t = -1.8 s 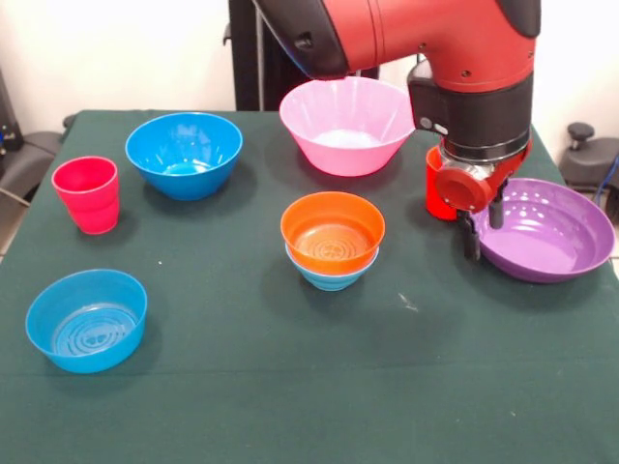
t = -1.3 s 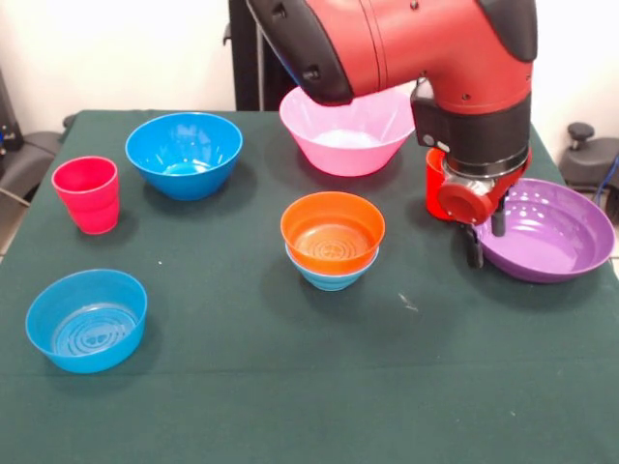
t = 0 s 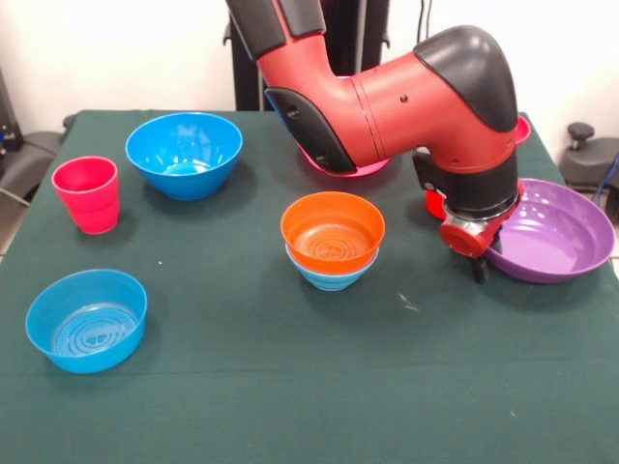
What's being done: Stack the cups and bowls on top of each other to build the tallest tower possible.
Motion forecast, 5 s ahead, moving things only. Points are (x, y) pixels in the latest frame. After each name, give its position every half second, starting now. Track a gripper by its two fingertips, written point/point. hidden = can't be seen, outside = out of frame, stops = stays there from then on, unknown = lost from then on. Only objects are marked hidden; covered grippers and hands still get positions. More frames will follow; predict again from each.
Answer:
purple bowl: (540, 230) (539, 232) (538, 230) (496, 209) (482, 194) (478, 182) (483, 139) (488, 107) (471, 117) (439, 140) (408, 143)
orange cup: (451, 181) (451, 181) (451, 181) (403, 173) (397, 177) stops
gripper: (494, 261)/(485, 273) (493, 266)/(492, 267) (491, 260)/(490, 261) (470, 236)/(470, 236) (445, 219)/(445, 219) (442, 209)/(442, 209) (449, 173)/(449, 173) (451, 135)/(451, 135) (431, 151)/(431, 151) (396, 179)/(396, 179) (367, 185)/(367, 185)

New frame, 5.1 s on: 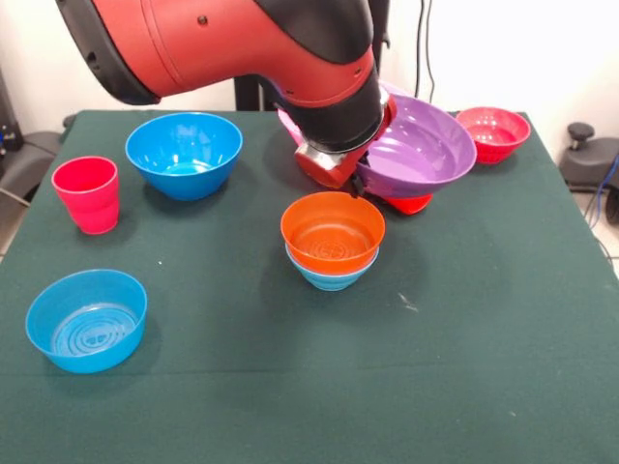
purple bowl: (401, 144) (405, 156) (407, 170) (393, 176) (386, 181) (397, 191) (406, 198) (385, 194) (355, 179) (346, 159) (348, 163)
orange bowl: (333, 233) (333, 233) (333, 233) (333, 233) (335, 232) (340, 230) (346, 229) (332, 234) stops
gripper: (364, 185)/(364, 185) (373, 193)/(373, 193) (381, 220)/(381, 220) (368, 222)/(368, 222) (362, 230)/(362, 230) (367, 242)/(367, 242) (369, 247)/(369, 247) (359, 244)/(359, 244) (327, 227)/(327, 227) (318, 208)/(318, 208) (323, 214)/(323, 214)

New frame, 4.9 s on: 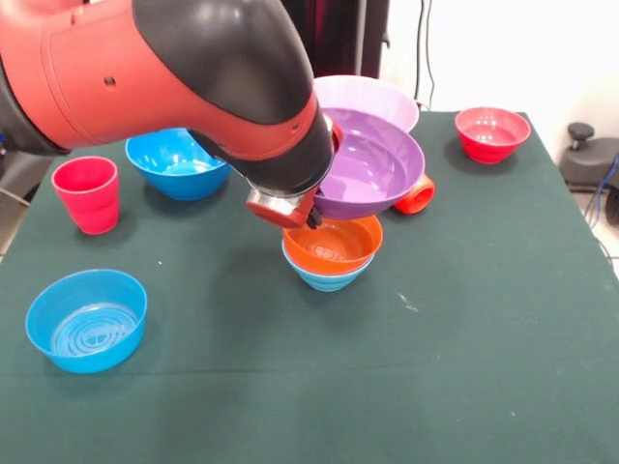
purple bowl: (347, 162) (351, 167) (354, 170) (355, 172) (352, 188) (352, 208) (359, 217) (357, 215) (345, 199) (321, 164) (326, 162)
gripper: (321, 213)/(321, 213) (329, 219)/(329, 219) (333, 221)/(333, 221) (333, 221)/(333, 221) (329, 238)/(329, 238) (325, 263)/(325, 263) (327, 269)/(327, 269) (326, 268)/(326, 268) (311, 243)/(311, 243) (296, 210)/(296, 210) (307, 209)/(307, 209)

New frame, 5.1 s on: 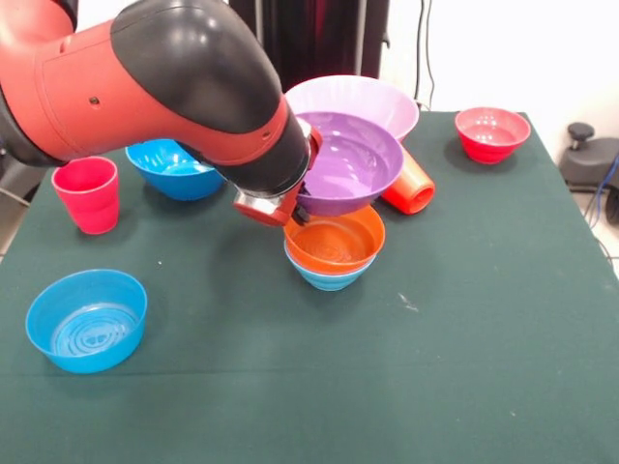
purple bowl: (328, 162) (342, 172) (358, 180) (372, 198) (381, 211) (377, 214) (369, 212) (364, 210) (363, 205) (359, 199) (348, 196)
gripper: (309, 210)/(309, 210) (322, 218)/(322, 218) (337, 227)/(337, 227) (346, 247)/(346, 247) (352, 262)/(352, 262) (346, 263)/(346, 263) (336, 259)/(336, 259) (335, 258)/(335, 258) (336, 256)/(336, 256) (331, 246)/(331, 246) (321, 241)/(321, 241)

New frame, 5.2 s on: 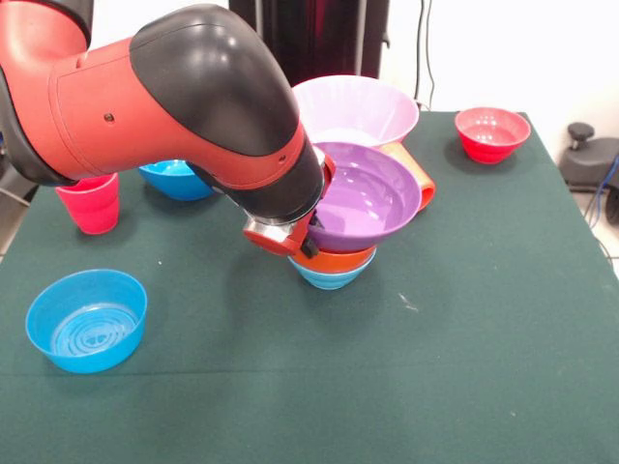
gripper: (318, 241)/(318, 241) (323, 222)/(308, 254) (322, 220)/(307, 252) (313, 188)/(299, 220) (285, 133)/(268, 165) (286, 101)/(267, 133) (287, 107)/(268, 139) (264, 178)/(243, 204) (202, 189)/(178, 212) (166, 175)/(140, 196) (144, 163)/(117, 182)

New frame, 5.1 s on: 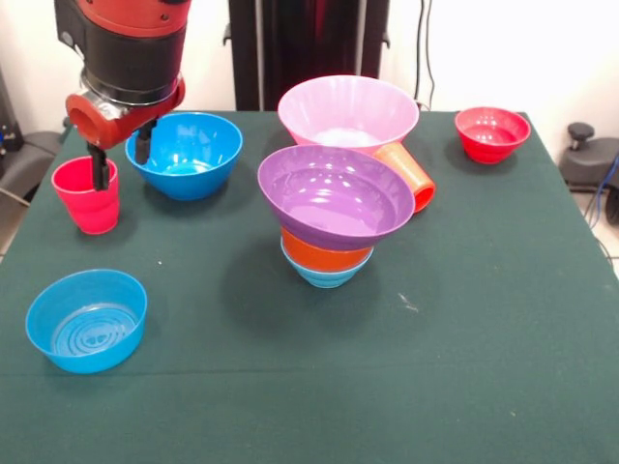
gripper: (140, 161)/(111, 180) (115, 157)/(78, 169) (104, 166)/(64, 173) (119, 179)/(80, 188) (134, 192)/(96, 201) (150, 196)/(113, 206) (155, 183)/(118, 193) (147, 171)/(109, 180) (147, 168)/(109, 175) (167, 183)/(132, 188) (184, 205)/(152, 207)

